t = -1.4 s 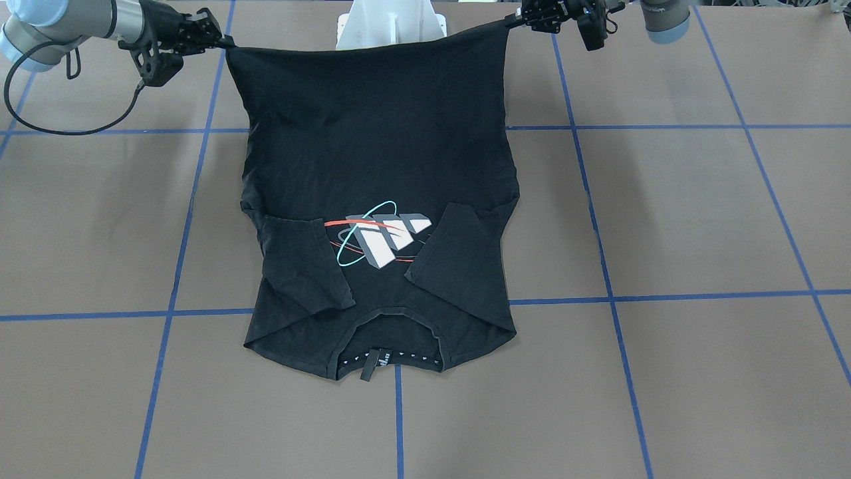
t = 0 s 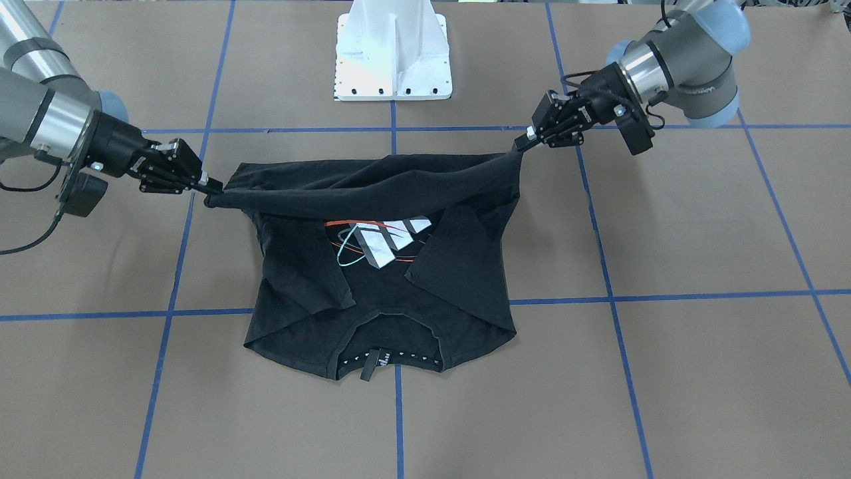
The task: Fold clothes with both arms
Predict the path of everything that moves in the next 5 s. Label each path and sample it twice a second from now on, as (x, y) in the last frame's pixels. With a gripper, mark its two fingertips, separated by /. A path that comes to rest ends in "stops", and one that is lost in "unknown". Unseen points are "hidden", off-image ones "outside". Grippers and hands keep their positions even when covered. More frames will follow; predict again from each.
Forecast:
black T-shirt: (380, 258) (380, 259) (380, 260) (380, 259) (374, 242) (371, 231) (372, 230) (373, 228) (375, 241) (379, 266) (381, 268)
robot's left gripper: (515, 145)/(515, 145) (539, 178)/(539, 178) (548, 174)/(548, 174) (552, 141)/(552, 141) (538, 125)/(538, 125) (539, 100)/(539, 100) (545, 79)/(545, 79) (547, 89)/(547, 89) (546, 129)/(546, 129) (535, 180)/(535, 180) (545, 199)/(545, 199)
robot's right gripper: (223, 190)/(222, 191) (212, 245)/(211, 246) (210, 256)/(209, 257) (207, 211)/(206, 213) (200, 141)/(198, 143) (201, 119)/(200, 121) (202, 106)/(201, 108) (200, 119)/(198, 121) (200, 158)/(199, 159) (220, 205)/(219, 206) (231, 247)/(229, 248)

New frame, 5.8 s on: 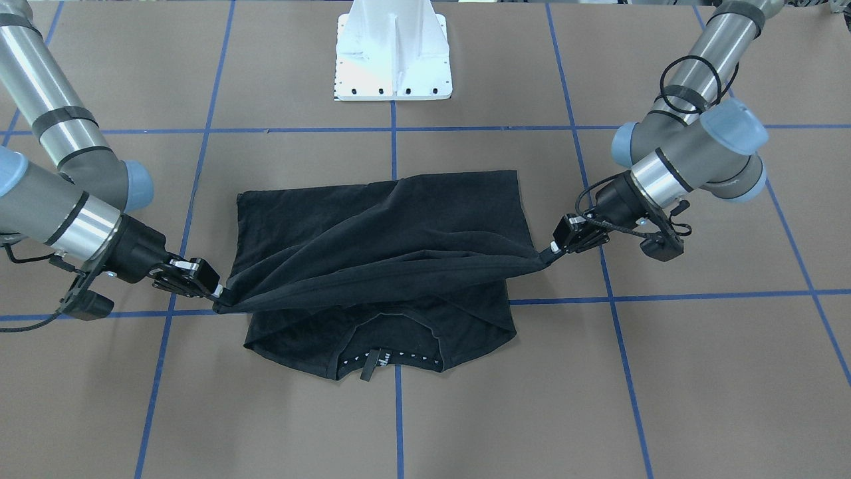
robot's left gripper: (542, 258)/(542, 258) (548, 288)/(548, 288) (558, 295)/(558, 295) (570, 304)/(570, 304) (569, 306)/(569, 306) (559, 306)/(559, 306) (557, 305)/(556, 305) (575, 303)/(555, 306) (575, 292)/(549, 296) (572, 285)/(546, 288) (574, 281)/(547, 282)
robot's right gripper: (234, 301)/(233, 301) (252, 326)/(250, 326) (239, 337)/(238, 337) (226, 348)/(225, 348) (226, 349)/(225, 349) (235, 347)/(234, 347) (241, 346)/(232, 345) (248, 337)/(218, 334) (252, 279)/(223, 279) (262, 227)/(233, 231) (263, 213)/(234, 216)

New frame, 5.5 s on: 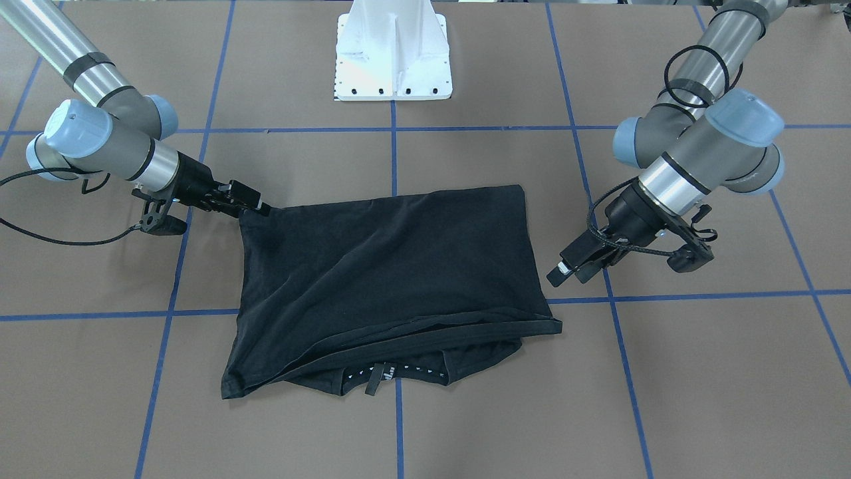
black T-shirt: (387, 286) (387, 272) (387, 257) (383, 206) (382, 196) stops
robot's left gripper: (577, 280)/(551, 281) (578, 279)/(553, 281) (581, 274)/(556, 275) (585, 262)/(560, 262) (586, 256)/(562, 256) (572, 224)/(549, 222) (546, 195)/(525, 193) (542, 196)/(520, 196) stops
robot's right gripper: (269, 212)/(241, 215) (267, 212)/(262, 212) (281, 173)/(279, 173) (328, 76)/(326, 77) (337, 49)/(326, 54) (324, 96)/(295, 108) (307, 132)/(279, 143) (305, 138)/(278, 149) stops

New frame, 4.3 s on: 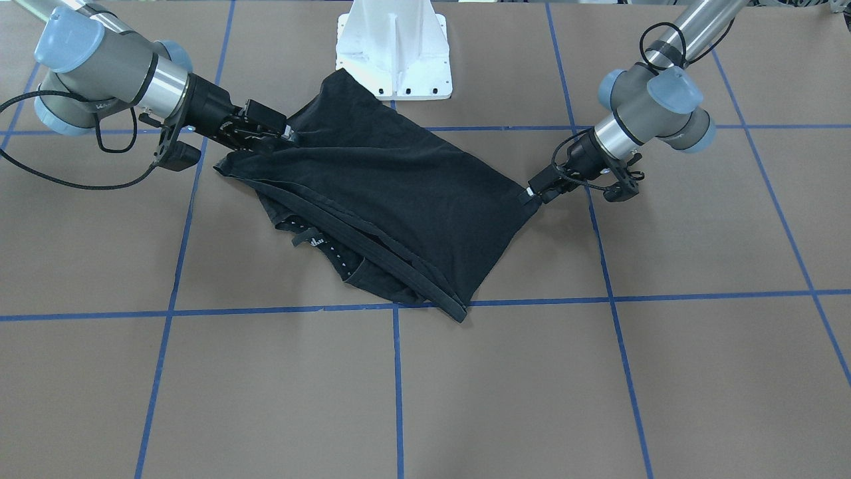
black T-shirt: (382, 198) (382, 198) (382, 198) (388, 204) (398, 211) (406, 221) (403, 253) (408, 269) (413, 279) stops
robot's left gripper: (540, 201)/(520, 202) (538, 201)/(518, 201) (536, 200)/(515, 201) (527, 201)/(513, 202) (523, 204)/(523, 204) (540, 253)/(540, 253) (516, 331)/(515, 331) (510, 376)/(509, 376) (519, 383)/(502, 393) (558, 360)/(528, 374) (578, 310)/(548, 317)
robot's right gripper: (301, 143)/(275, 153) (301, 143)/(274, 153) (301, 144)/(274, 154) (300, 145)/(273, 155) (298, 147)/(272, 157) (296, 150)/(270, 159) (287, 160)/(261, 168) (281, 166)/(255, 173) (280, 168)/(253, 178) (291, 187)/(256, 206) (342, 197)/(300, 216)

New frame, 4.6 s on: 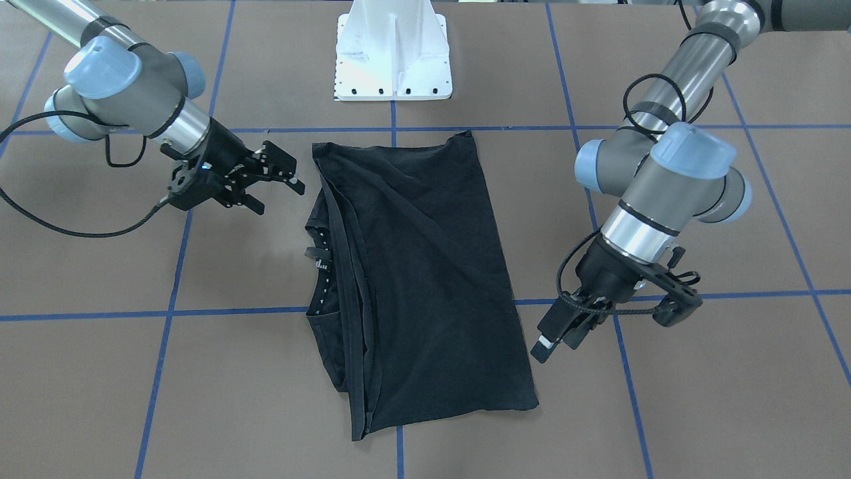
robot's left gripper: (566, 350)/(536, 361) (580, 300)/(551, 306) (581, 287)/(552, 291) stops
robot's right gripper: (301, 191)/(264, 210) (349, 199)/(306, 217) (353, 206)/(316, 222) (351, 215)/(327, 225) (345, 223)/(328, 231) (340, 227)/(329, 232) (330, 235)/(317, 241) (326, 243)/(303, 252) (347, 238)/(315, 252) (357, 220)/(336, 229) (365, 205)/(348, 213)

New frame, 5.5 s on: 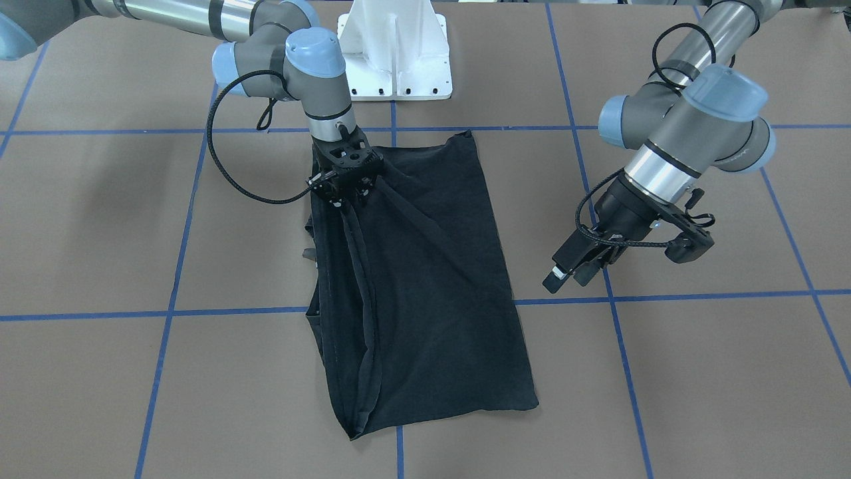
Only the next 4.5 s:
robot's right gripper: (362, 205)/(346, 212) (358, 207)/(343, 214) (351, 212)/(341, 217) (342, 219)/(336, 222) (334, 226)/(321, 231) (322, 232)/(307, 237) (342, 226)/(312, 238) (362, 240)/(335, 251) (361, 252)/(342, 260) (359, 254)/(345, 259)

